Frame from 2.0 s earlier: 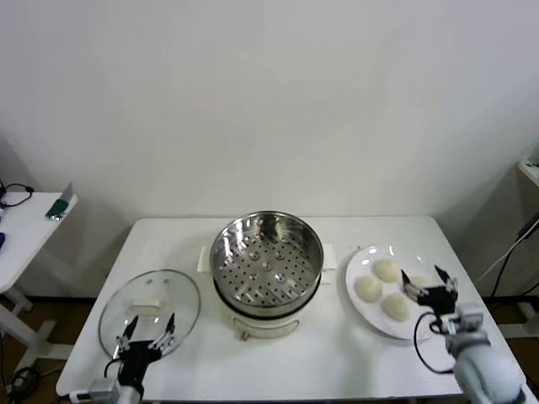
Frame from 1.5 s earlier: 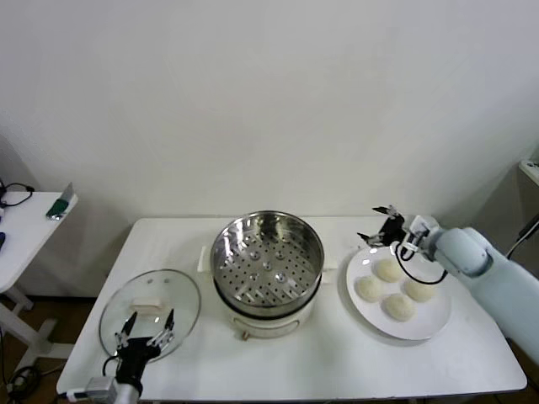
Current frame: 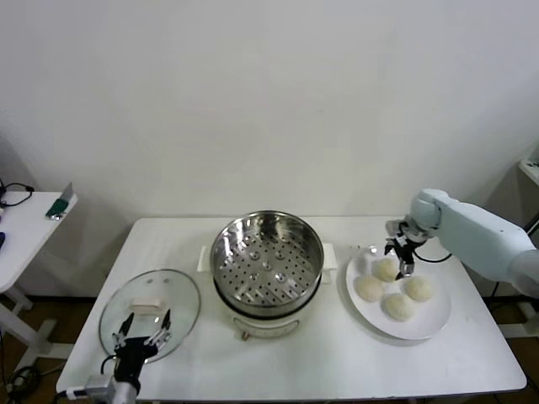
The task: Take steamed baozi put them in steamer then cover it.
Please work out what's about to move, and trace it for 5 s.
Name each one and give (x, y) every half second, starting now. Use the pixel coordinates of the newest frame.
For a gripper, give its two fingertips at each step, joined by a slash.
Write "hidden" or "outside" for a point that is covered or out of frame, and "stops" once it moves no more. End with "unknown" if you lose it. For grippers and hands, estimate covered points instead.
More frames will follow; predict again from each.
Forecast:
white baozi: (387, 269) (385, 267) (376, 238) (308, 212) (268, 241) stops
robot's right gripper: (384, 259)/(393, 285) (384, 260)/(391, 280) (361, 218)/(372, 238) (278, 213)/(302, 227) (248, 239)/(272, 244) (251, 238)/(275, 242) (254, 224)/(284, 234) (336, 216)/(356, 242) (375, 257)/(385, 287) (373, 271)/(379, 301) (367, 276)/(371, 301)

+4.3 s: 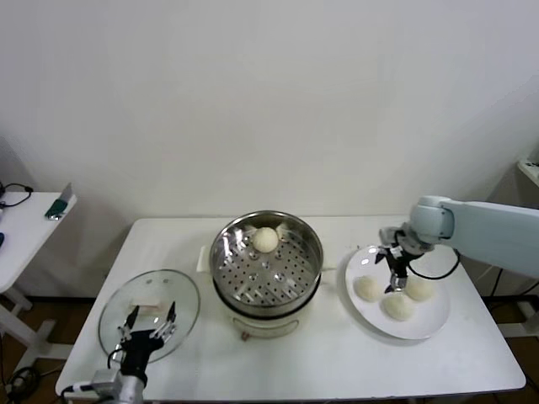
white baozi: (369, 288) (367, 288) (365, 285) (348, 245) (303, 214) (248, 238) (239, 259) (236, 263) stops
robot's right gripper: (376, 269)/(383, 299) (368, 275)/(373, 304) (365, 280)/(369, 300) (362, 242)/(366, 262) (293, 207)/(296, 229) (243, 233)/(247, 256) (233, 252)/(237, 274) (233, 243)/(240, 275) (321, 226)/(331, 258) (396, 270)/(406, 302) (401, 289)/(410, 320)

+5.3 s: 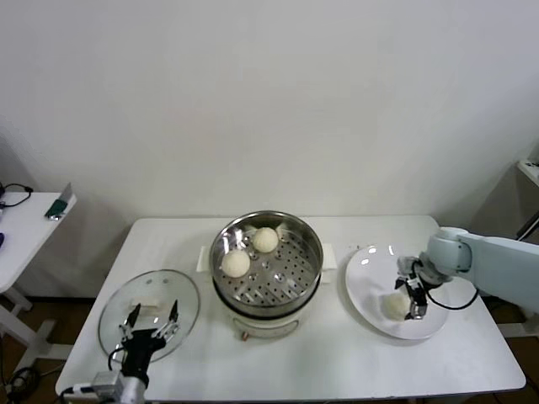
white baozi: (398, 306) (393, 284) (356, 242) (292, 243) (266, 276) (261, 289) stops
white baozi: (418, 289) (418, 289) (418, 289) (418, 289) (418, 289) (418, 289) (418, 289) (417, 289) (417, 288) (414, 283) (404, 260)
robot's right gripper: (397, 294)/(405, 324) (394, 293)/(401, 319) (349, 215)/(364, 239) (267, 239)/(295, 254) (248, 282)/(277, 289) (240, 279)/(274, 288) (315, 224)/(344, 246) (406, 246)/(423, 276) (422, 272)/(433, 302) (415, 277)/(423, 304) (410, 269)/(416, 293)

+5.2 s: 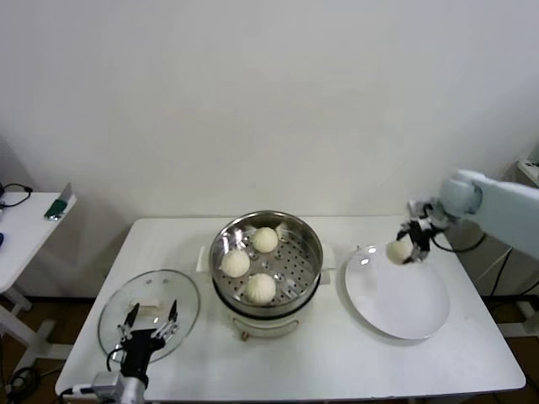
white baozi: (400, 251) (337, 244) (286, 243) (286, 257) stops
robot's left gripper: (139, 309)/(175, 306) (141, 308)/(177, 304) (140, 310)/(176, 306) (141, 309)/(176, 305) (141, 308)/(177, 305) (136, 306)/(173, 303) (130, 298)/(167, 298) (106, 294)/(146, 300) (111, 302)/(136, 316) (125, 305)/(140, 321) (132, 291)/(143, 306)
robot's right gripper: (396, 242)/(401, 266) (311, 205)/(317, 231) (284, 234)/(291, 260) (283, 248)/(291, 273) (283, 241)/(293, 272) (282, 183)/(275, 214) (350, 172)/(326, 192) (404, 247)/(375, 256) (418, 307)/(386, 312) (426, 326)/(392, 329) (428, 335)/(393, 337)

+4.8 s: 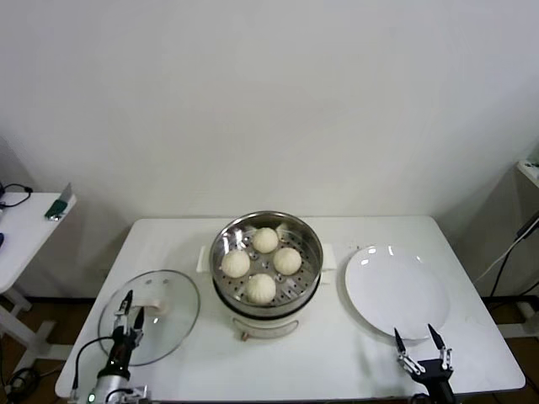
glass lid with white handle: (150, 316) (149, 315) (147, 315) (147, 290) (146, 265) (156, 245) (207, 247) (250, 250) (264, 255) stops
robot's left gripper: (129, 296)/(142, 312) (136, 291)/(143, 301) (141, 298)/(142, 300) (131, 282)/(132, 283) (104, 238)/(105, 240) (137, 223)/(139, 225) (194, 220)/(195, 222) (239, 227)/(240, 229) (258, 230)/(259, 232) (259, 233)/(260, 235) (258, 235)/(258, 237)

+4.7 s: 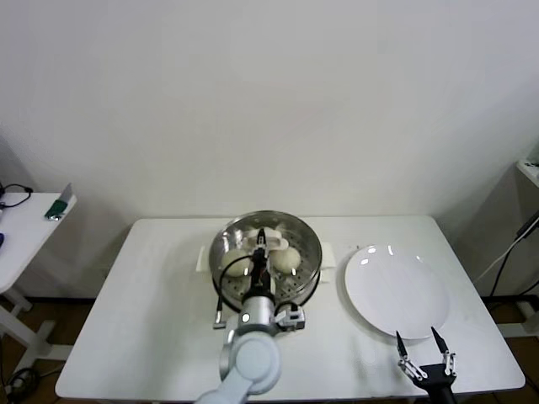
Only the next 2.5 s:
robot's left gripper: (259, 233)/(259, 235) (258, 236)/(259, 240) (256, 233)/(264, 252) (202, 225)/(233, 245) (146, 264)/(183, 271) (136, 296)/(171, 297)
robot's right gripper: (431, 336)/(395, 338) (431, 335)/(396, 337) (431, 336)/(396, 337) (435, 331)/(399, 330) (434, 325)/(398, 326) (432, 326)/(396, 326)

